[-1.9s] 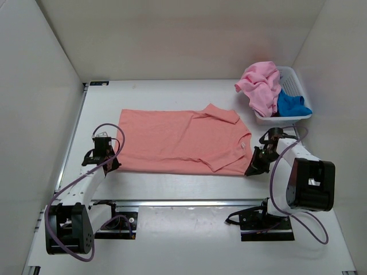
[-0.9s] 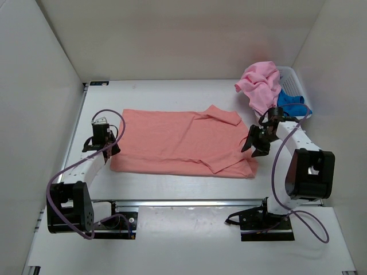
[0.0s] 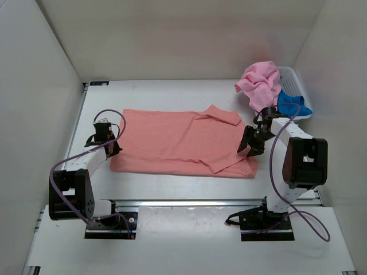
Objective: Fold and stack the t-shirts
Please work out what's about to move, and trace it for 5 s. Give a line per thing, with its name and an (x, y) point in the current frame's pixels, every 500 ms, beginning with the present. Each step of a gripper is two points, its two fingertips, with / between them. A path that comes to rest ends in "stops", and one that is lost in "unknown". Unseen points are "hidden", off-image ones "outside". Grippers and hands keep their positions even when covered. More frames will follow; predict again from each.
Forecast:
robot's left gripper: (116, 151)/(116, 151) (111, 153)/(121, 148) (117, 154)/(118, 153) (117, 153)/(117, 153) (117, 151)/(117, 151) (117, 151)/(117, 151) (117, 151)/(117, 151) (117, 151)/(117, 151) (117, 148)/(117, 148) (117, 147)/(117, 147) (114, 132)/(121, 127)
robot's right gripper: (239, 152)/(247, 156) (238, 149)/(246, 153) (237, 149)/(245, 153) (240, 152)/(241, 153) (240, 151)/(246, 154) (239, 149)/(245, 152) (238, 151)/(239, 152) (241, 142)/(242, 143) (244, 139)/(245, 140) (244, 137)/(245, 137) (243, 124)/(251, 128)

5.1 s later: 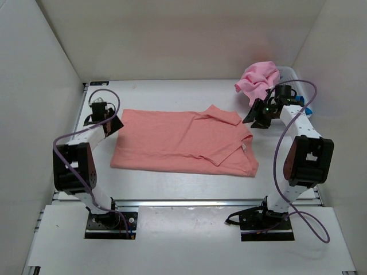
robot's left gripper: (114, 130)/(121, 125) (118, 113)/(125, 108) (124, 111)/(125, 110) (123, 112)/(127, 110) (125, 111)/(129, 108) (129, 111)/(129, 111) (131, 112)/(131, 112) (131, 112)/(131, 112) (131, 113)/(131, 113) (130, 116)/(130, 116) (123, 121)/(123, 121)
robot's right gripper: (243, 122)/(251, 126) (235, 120)/(242, 124) (236, 121)/(243, 124) (234, 121)/(241, 125) (234, 122)/(241, 126) (233, 120)/(242, 124) (231, 113)/(242, 119) (228, 114)/(239, 119) (235, 118)/(237, 119) (238, 106)/(239, 106) (241, 121)/(242, 121)

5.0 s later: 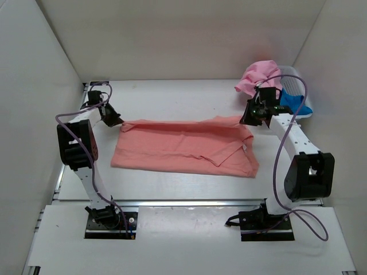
salmon t-shirt: (186, 147) (186, 150) (186, 152) (186, 152) (186, 153) (186, 154) (186, 154) (186, 154) (186, 154) (183, 150) (182, 153)
robot's left gripper: (122, 122)/(122, 122) (122, 125)/(122, 125) (123, 134)/(123, 134) (122, 139)/(122, 139) (122, 138)/(122, 138) (121, 138)/(123, 137) (118, 119)/(121, 117) (140, 133)/(142, 132) (138, 144)/(139, 144) (152, 159)/(152, 159) (161, 166)/(161, 166)
robot's right gripper: (241, 122)/(242, 122) (244, 138)/(245, 139) (243, 149)/(245, 150) (244, 157)/(245, 157) (240, 159)/(241, 159) (231, 162)/(232, 162) (234, 155)/(247, 157) (233, 156)/(244, 158) (229, 162)/(231, 162) (211, 133)/(214, 133) (203, 115)/(208, 115)

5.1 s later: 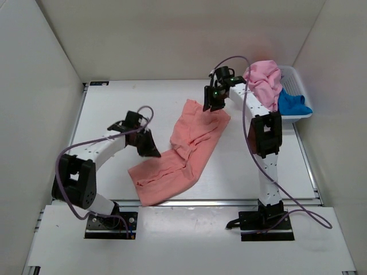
salmon t-shirt: (182, 154) (182, 154) (181, 153) (177, 144) (172, 141) (177, 141) (182, 141) (185, 143) stops
robot's left gripper: (160, 156)/(160, 156) (180, 127)/(180, 127) (188, 126)/(188, 126) (187, 108)/(187, 108) (180, 104)/(180, 104) (178, 104)/(178, 104) (173, 103)/(173, 103) (173, 92)/(173, 92) (166, 117)/(167, 116) (161, 172)/(165, 171) (163, 192)/(168, 191)
robot's right gripper: (204, 111)/(211, 111) (202, 151)/(203, 150) (186, 178)/(187, 177) (202, 171)/(203, 171) (177, 166)/(177, 165) (172, 178)/(173, 177) (200, 174)/(201, 173) (205, 168)/(207, 167) (210, 154)/(221, 151) (211, 191)/(221, 190) (203, 196)/(213, 196)

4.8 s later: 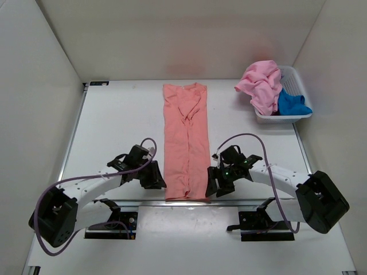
salmon t-shirt: (187, 143) (187, 143) (186, 144) (186, 132) (186, 126) (186, 124) (186, 123) (186, 123) (186, 123) (186, 126) (182, 145)
robot's left gripper: (162, 187)/(166, 186) (171, 195)/(171, 195) (165, 199)/(165, 199) (172, 150)/(172, 150) (168, 135)/(168, 135) (168, 128)/(168, 128) (165, 114)/(168, 110) (162, 143)/(166, 139) (163, 159)/(167, 155) (169, 155)/(169, 155) (164, 182)/(164, 182)
robot's right gripper: (206, 196)/(216, 196) (203, 198)/(205, 197) (207, 201)/(208, 201) (205, 158)/(206, 159) (205, 137)/(207, 137) (204, 125)/(207, 126) (204, 117)/(212, 120) (207, 147)/(220, 152) (203, 155)/(213, 162) (205, 158)/(206, 159) (209, 182)/(210, 182)

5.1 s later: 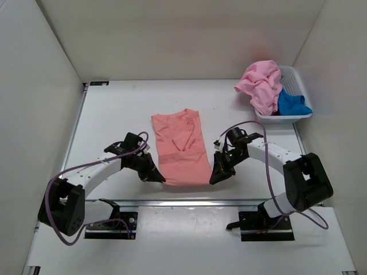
salmon t-shirt: (181, 149) (181, 139) (180, 127) (172, 122) (171, 122) (171, 122) (166, 121) (143, 117) (121, 105) (114, 100) (112, 98)
robot's left gripper: (164, 180)/(164, 180) (165, 150)/(165, 150) (157, 119)/(157, 119) (148, 113)/(150, 109) (141, 108)/(143, 104) (144, 123)/(153, 116) (149, 126)/(149, 126) (120, 115)/(120, 115) (100, 104)/(100, 104) (93, 102)/(93, 102) (90, 94)/(90, 94)
robot's right gripper: (210, 182)/(212, 183) (206, 145)/(207, 146) (195, 106)/(196, 106) (184, 100)/(189, 103) (193, 84)/(201, 87) (199, 81)/(208, 81) (220, 77)/(230, 79) (232, 92)/(242, 95) (241, 110)/(250, 115) (235, 119)/(244, 125) (231, 125)/(240, 131)

